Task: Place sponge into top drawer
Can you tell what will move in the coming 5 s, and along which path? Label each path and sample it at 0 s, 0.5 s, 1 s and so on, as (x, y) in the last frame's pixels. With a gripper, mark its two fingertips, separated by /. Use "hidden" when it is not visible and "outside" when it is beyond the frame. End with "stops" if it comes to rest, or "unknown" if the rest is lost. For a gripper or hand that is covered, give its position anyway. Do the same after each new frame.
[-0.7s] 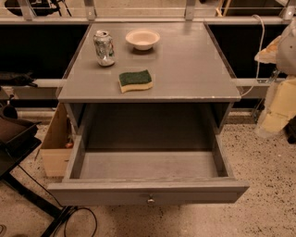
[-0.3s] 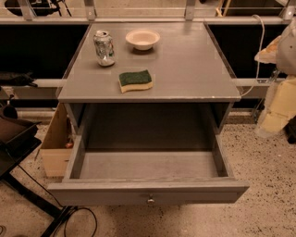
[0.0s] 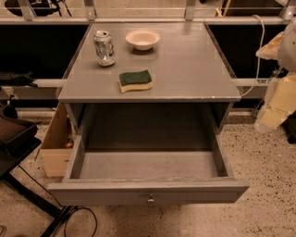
green and yellow sponge: (136, 81) (136, 81) (136, 81) (136, 81) (136, 81) (136, 81) (136, 81) (134, 82) (137, 79) (148, 70) (173, 71)
robot gripper: (259, 130)/(256, 55) (226, 97)/(234, 38) (200, 79)/(214, 31) (178, 72)/(194, 32) (156, 78)/(170, 41) (138, 86)/(151, 51) (132, 94)/(144, 65) (131, 93)/(139, 70) (135, 88)/(141, 69) (146, 78)/(152, 61) (171, 81)/(178, 64)

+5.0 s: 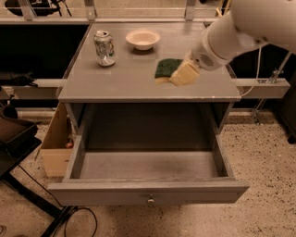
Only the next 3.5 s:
green and yellow sponge: (173, 71) (190, 115) (197, 136) (193, 146) (174, 154) (170, 153) (165, 152) (162, 151)
robot gripper: (171, 81)/(178, 64) (187, 125)/(194, 107) (195, 147)/(202, 129) (191, 156)/(197, 138) (173, 162)/(179, 145) (169, 161)/(174, 144) (165, 160)/(170, 143) (162, 159)/(167, 143)

